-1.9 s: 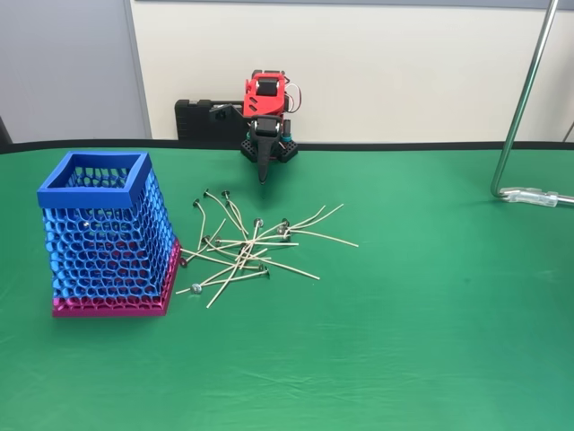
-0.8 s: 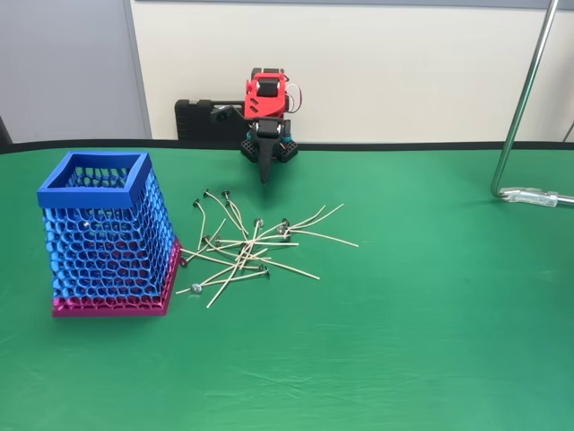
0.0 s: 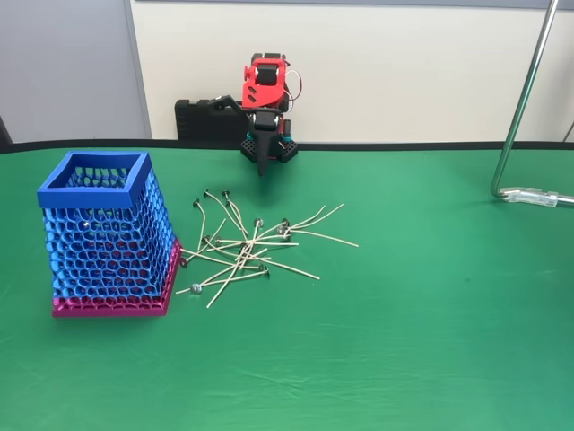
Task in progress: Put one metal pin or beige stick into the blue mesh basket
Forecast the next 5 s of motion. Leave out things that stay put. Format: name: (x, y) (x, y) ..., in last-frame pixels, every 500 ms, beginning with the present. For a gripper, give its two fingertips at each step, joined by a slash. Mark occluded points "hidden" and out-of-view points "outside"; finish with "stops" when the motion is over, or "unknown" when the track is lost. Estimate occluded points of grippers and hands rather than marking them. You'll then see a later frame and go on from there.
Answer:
gripper: (261, 177)/(261, 177) (257, 176)/(257, 176) (255, 182)/(255, 182) (249, 192)/(249, 192) (253, 202)/(253, 202) (260, 206)/(260, 206) (261, 213)/(262, 215) (255, 215)/(254, 217) (255, 217)/(255, 220) (254, 220)/(254, 223) (254, 222)/(254, 225)

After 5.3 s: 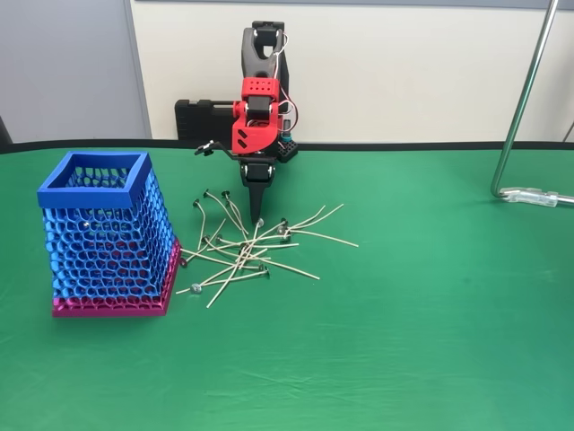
beige wick with metal tab: (252, 243) (258, 235) (258, 225) (256, 201) (256, 179) (251, 130) (231, 66) (206, 55) (151, 37) (101, 41) (67, 74)
beige wick with metal tab: (253, 238) (254, 231) (254, 224) (248, 200) (240, 171) (234, 142) (227, 126) (206, 119) (167, 105) (129, 102) (105, 116)
beige wick with metal tab: (250, 242) (248, 241) (239, 241) (236, 214) (207, 225) (205, 236) stops
beige wick with metal tab: (286, 229) (285, 224) (283, 216) (260, 205) (273, 219) (299, 243) stops
gripper: (254, 223)/(254, 224) (254, 221)/(254, 221) (255, 203)/(255, 203) (249, 176)/(249, 175) (245, 149)/(245, 149) (238, 120)/(238, 120) (221, 80)/(221, 80) (202, 85)/(202, 85) (160, 70)/(160, 69) (115, 71)/(115, 71) (89, 93)/(89, 93)

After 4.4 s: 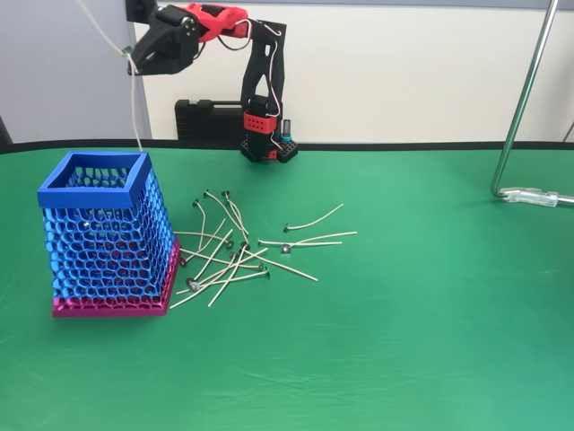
beige wick with metal tab: (108, 34) (73, 67) (56, 100) (61, 119) hidden hidden hidden hidden hidden hidden hidden
beige wick with metal tab: (134, 99) (110, 113) (95, 126) (94, 156) (95, 178) stops
gripper: (124, 68)/(124, 68) (91, 87)/(91, 87) (88, 115)/(88, 114) (88, 116)/(78, 95) (86, 114)/(76, 90) (142, 116)/(142, 116) (212, 140)/(212, 140) (265, 177)/(265, 177) (267, 184)/(267, 184) stops

